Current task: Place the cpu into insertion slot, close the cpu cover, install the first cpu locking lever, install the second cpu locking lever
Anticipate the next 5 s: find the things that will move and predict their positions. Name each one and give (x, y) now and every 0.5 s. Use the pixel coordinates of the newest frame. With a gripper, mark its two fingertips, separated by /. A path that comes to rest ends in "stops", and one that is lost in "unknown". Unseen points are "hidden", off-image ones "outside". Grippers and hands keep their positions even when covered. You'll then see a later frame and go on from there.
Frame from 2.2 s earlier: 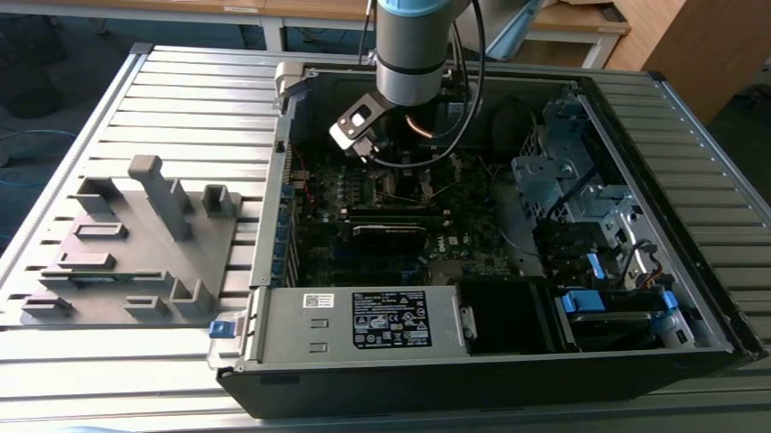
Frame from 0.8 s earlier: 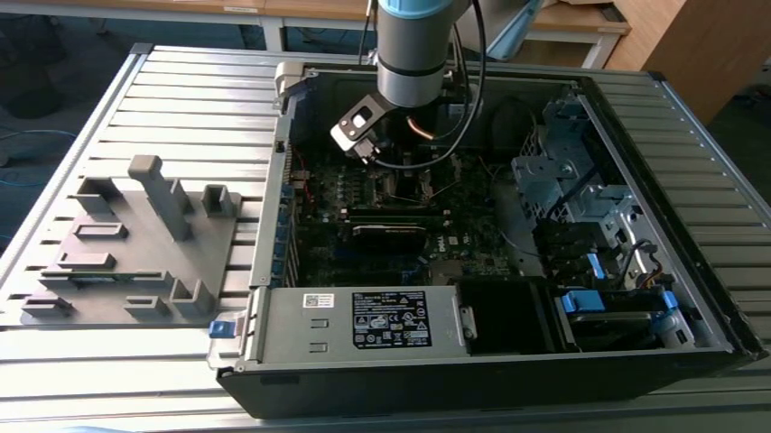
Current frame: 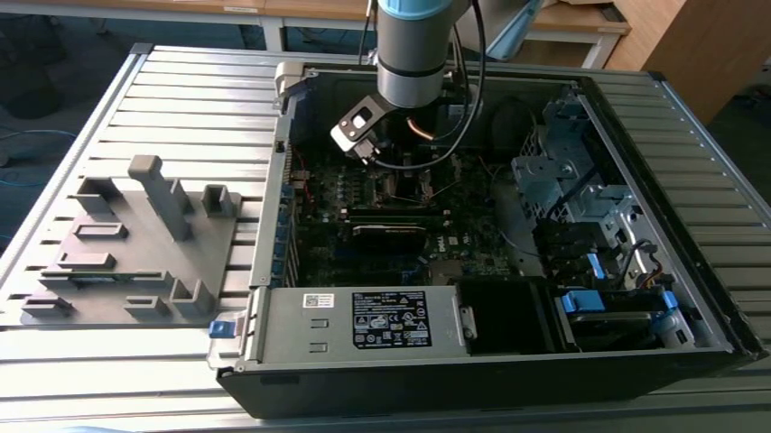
gripper: (405, 200)/(403, 178) (405, 200)/(403, 178) (405, 201)/(403, 177) (405, 200)/(403, 175) (406, 195)/(404, 170) (407, 192)/(404, 166) (407, 192)/(404, 166) (406, 188)/(404, 171) (406, 184)/(405, 175) stops

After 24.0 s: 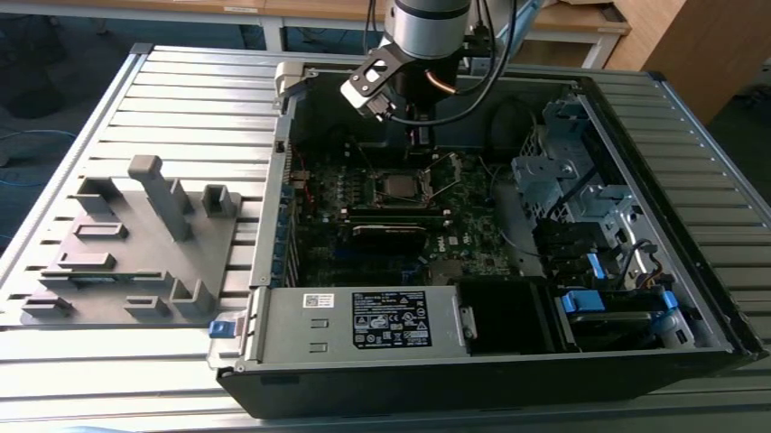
gripper: (416, 163)/(416, 162) (418, 163)/(418, 162) (425, 163)/(425, 162) (433, 162)/(432, 162) (433, 162)/(433, 162) (433, 161)/(433, 160) (433, 160)/(433, 160) (436, 160)/(436, 160) (444, 160)/(444, 159) (451, 160)/(451, 159) (459, 159)/(459, 159)

